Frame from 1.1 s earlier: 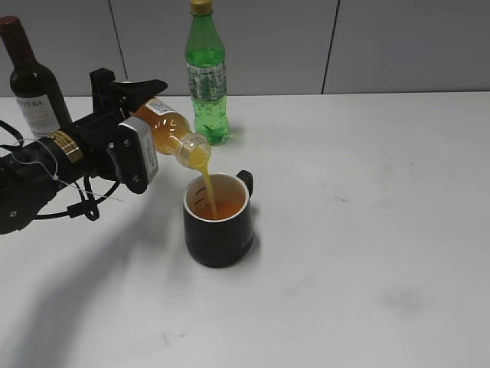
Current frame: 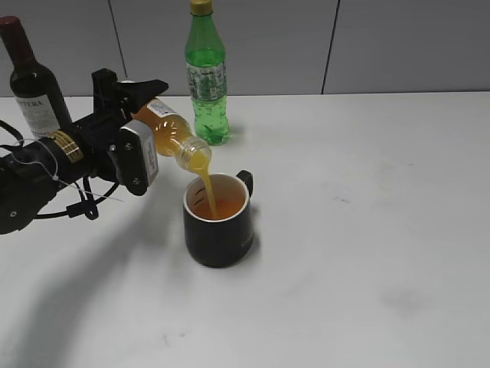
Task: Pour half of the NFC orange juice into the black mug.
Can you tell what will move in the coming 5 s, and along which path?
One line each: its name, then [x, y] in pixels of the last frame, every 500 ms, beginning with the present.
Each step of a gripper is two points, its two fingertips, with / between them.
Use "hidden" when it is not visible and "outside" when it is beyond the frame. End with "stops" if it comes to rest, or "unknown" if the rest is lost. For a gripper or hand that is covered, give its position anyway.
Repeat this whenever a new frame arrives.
NFC orange juice bottle: [158, 123] [158, 123] [158, 124] [158, 123] [156, 116] [144, 101] [122, 102] [124, 113] [126, 125] [126, 130] [126, 130]
robot's left gripper: [163, 85]/[165, 115] [163, 85]/[165, 115] [164, 85]/[166, 115] [164, 86]/[166, 115] [160, 83]/[170, 116] [150, 87]/[176, 110] [133, 105]/[160, 112] [135, 127]/[161, 135] [130, 128]/[162, 139] [125, 130]/[161, 142] [100, 163]/[138, 175]

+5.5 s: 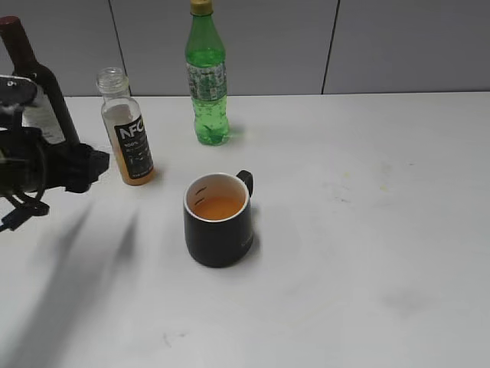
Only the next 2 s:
robot's left gripper: [62, 148]/[105, 159] outside/[9, 225] outside outside outside

